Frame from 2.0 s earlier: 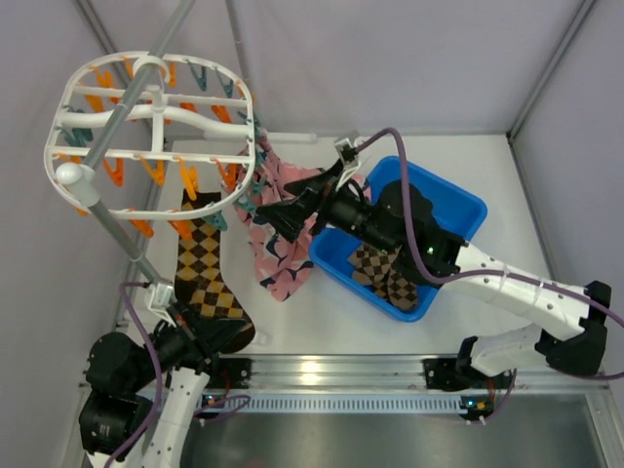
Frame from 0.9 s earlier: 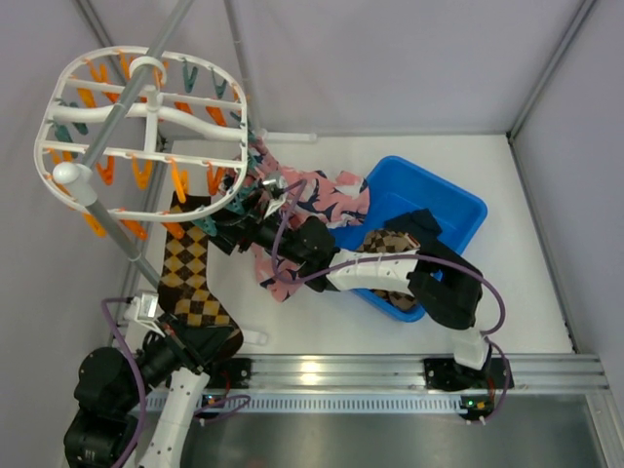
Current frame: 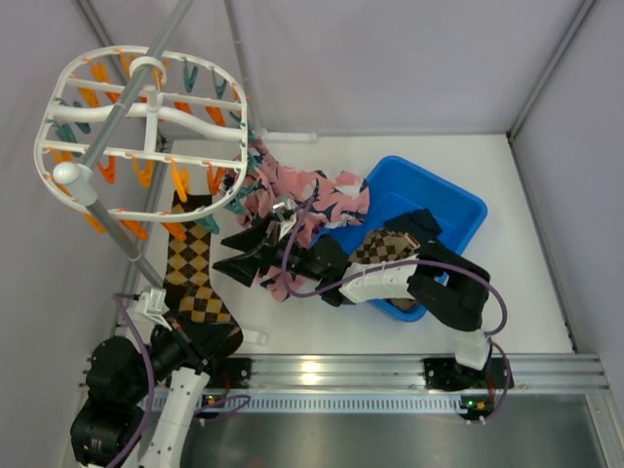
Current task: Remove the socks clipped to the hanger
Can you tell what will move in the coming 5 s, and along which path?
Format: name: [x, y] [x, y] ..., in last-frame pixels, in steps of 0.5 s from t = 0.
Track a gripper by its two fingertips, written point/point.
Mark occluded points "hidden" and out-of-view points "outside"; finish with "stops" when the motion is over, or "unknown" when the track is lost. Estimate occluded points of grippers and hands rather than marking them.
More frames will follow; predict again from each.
brown and yellow argyle sock: [196, 280] [200, 281] [201, 280] [203, 282] [201, 281] [207, 276] [208, 274] [208, 271] [209, 269] [210, 269] [215, 284]
white clip hanger: [142, 134] [142, 134] [142, 134] [145, 136] [142, 136] [143, 136] [145, 136] [149, 137] [155, 137] stops
robot's right gripper: [213, 264]/[221, 242] [187, 246]/[192, 222] [181, 222]/[189, 198] [199, 235]/[211, 216] [186, 216]/[192, 199] [181, 197]/[187, 179] [181, 184]/[188, 170] [176, 177]/[183, 164] [173, 172]/[182, 158] [174, 169]/[179, 163] [178, 168]/[181, 165]

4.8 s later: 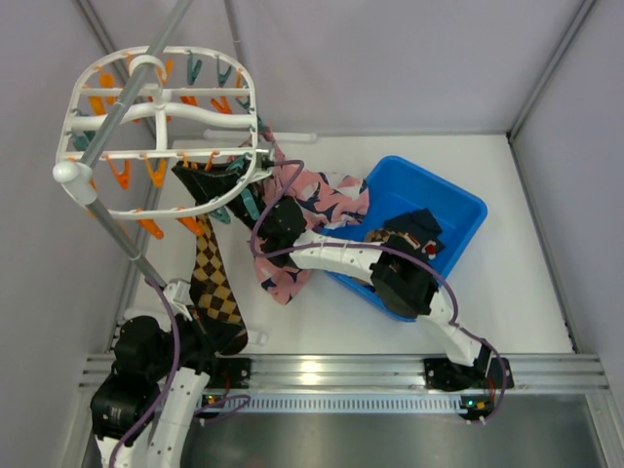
brown and yellow argyle sock: [214, 272] [216, 297] [218, 324] [211, 332] [210, 332] [231, 324] [283, 303] [358, 260] [420, 217] [413, 214] [413, 214]
white clip hanger: [158, 132] [152, 136] [142, 134] stops
pink patterned sock: [316, 190] [314, 191] [310, 191] [308, 193] [308, 193] [308, 193] [308, 193] [308, 193] [307, 193] [304, 194] [291, 197]
robot's left gripper: [240, 326]/[240, 326] [240, 327]/[240, 327] [236, 327]/[236, 327] [226, 329]/[226, 329] [227, 326]/[227, 326] [229, 328]/[229, 328] [214, 325]/[232, 330] [217, 324]/[236, 328] [219, 324]/[238, 329] [219, 328]/[237, 334] [221, 328]/[239, 334]
robot's right gripper: [175, 167]/[178, 164] [180, 184]/[197, 167] [215, 227]/[234, 214] [247, 296]/[261, 273] [245, 346]/[247, 313] [226, 351]/[226, 328] [248, 331]/[248, 330] [387, 191]/[391, 189] [363, 204]/[397, 204] [294, 205]/[325, 194] [296, 220]/[297, 220]

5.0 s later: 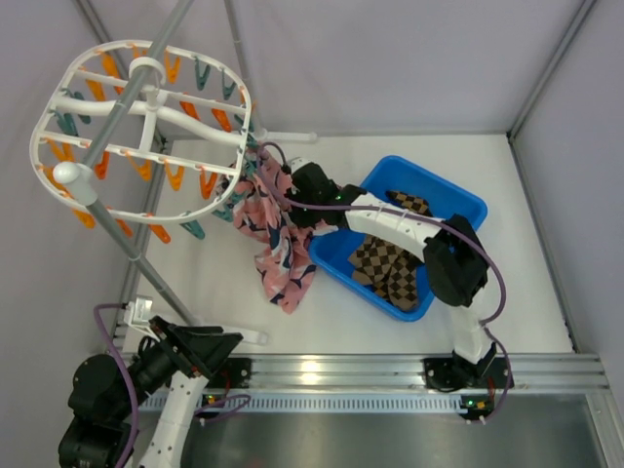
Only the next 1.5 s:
pink patterned sock: [274, 240] [245, 258] [240, 262] [241, 263]
pink patterned sock: [291, 197] [273, 213] [272, 218] [275, 221]
robot's left gripper: [221, 328]/[239, 334] [221, 329]/[239, 334] [236, 321]/[255, 322] [229, 306]/[251, 300]
robot's right gripper: [293, 222]/[294, 221] [241, 227]/[256, 221] [331, 193]/[363, 192] [385, 229]/[421, 230]

